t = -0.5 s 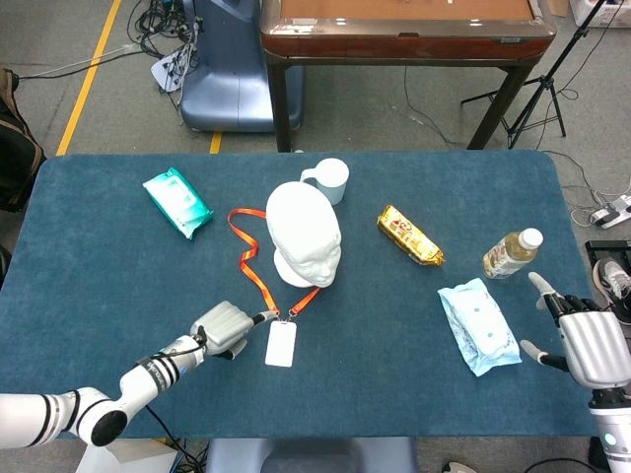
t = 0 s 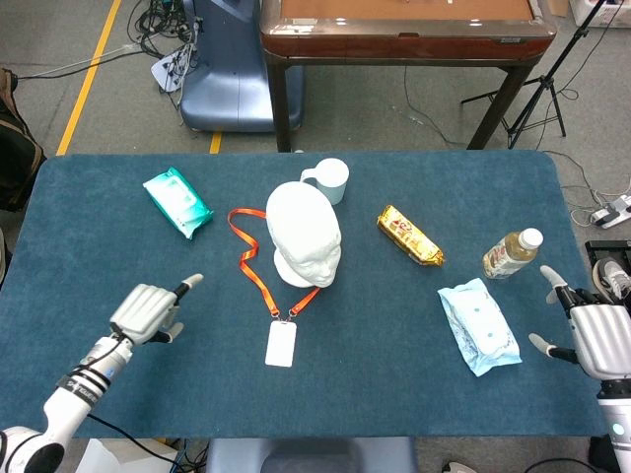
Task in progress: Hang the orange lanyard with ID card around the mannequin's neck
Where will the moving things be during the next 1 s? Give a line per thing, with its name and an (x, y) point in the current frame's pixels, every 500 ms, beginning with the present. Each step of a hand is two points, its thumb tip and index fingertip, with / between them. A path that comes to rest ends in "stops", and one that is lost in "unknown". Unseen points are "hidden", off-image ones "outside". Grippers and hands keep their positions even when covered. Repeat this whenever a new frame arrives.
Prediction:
left robot hand: (181, 325)/(201, 276) (113, 321)/(109, 264) (93, 334)/(78, 278)
right robot hand: (530, 336)/(542, 268) (531, 339)/(539, 272) (522, 343)/(525, 276)

